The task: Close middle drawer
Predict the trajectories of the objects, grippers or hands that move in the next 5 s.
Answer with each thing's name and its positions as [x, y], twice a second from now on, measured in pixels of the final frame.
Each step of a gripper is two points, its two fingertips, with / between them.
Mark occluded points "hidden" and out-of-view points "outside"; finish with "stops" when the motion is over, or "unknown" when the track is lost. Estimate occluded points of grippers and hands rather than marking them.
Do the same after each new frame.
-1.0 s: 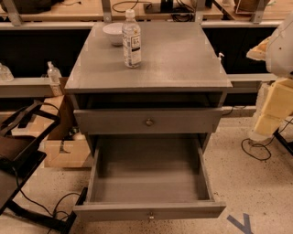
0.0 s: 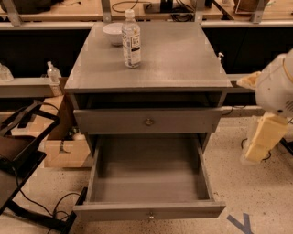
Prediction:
gray wooden drawer with knob: [149, 177] [149, 177] [149, 177] [149, 177] [149, 177] [149, 177] [149, 177] [149, 177] [149, 177] [149, 174] [149, 171]
robot gripper: [238, 83]/[248, 162] [234, 115]/[236, 189] [231, 146]/[223, 216] [227, 172]/[213, 232] [222, 186]/[208, 232] [208, 213]/[203, 232] [198, 223]/[197, 232] [191, 225]/[190, 232] [184, 227]/[183, 232] [180, 219]/[181, 224] [177, 211]/[179, 216]

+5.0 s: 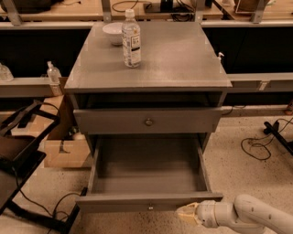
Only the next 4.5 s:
gray wooden drawer with knob: [149, 171] [148, 162] [148, 162] [148, 154] [149, 150] [148, 148] [148, 146] [148, 145] stops
robot gripper: [177, 211]/[179, 216] [174, 199]/[175, 204] [169, 192]/[171, 196] [168, 184]/[170, 189] [166, 175]/[168, 180] [165, 168]/[167, 172] [164, 163]/[166, 167] [164, 160]/[165, 164] [164, 158]/[166, 162] [164, 156]/[166, 161]

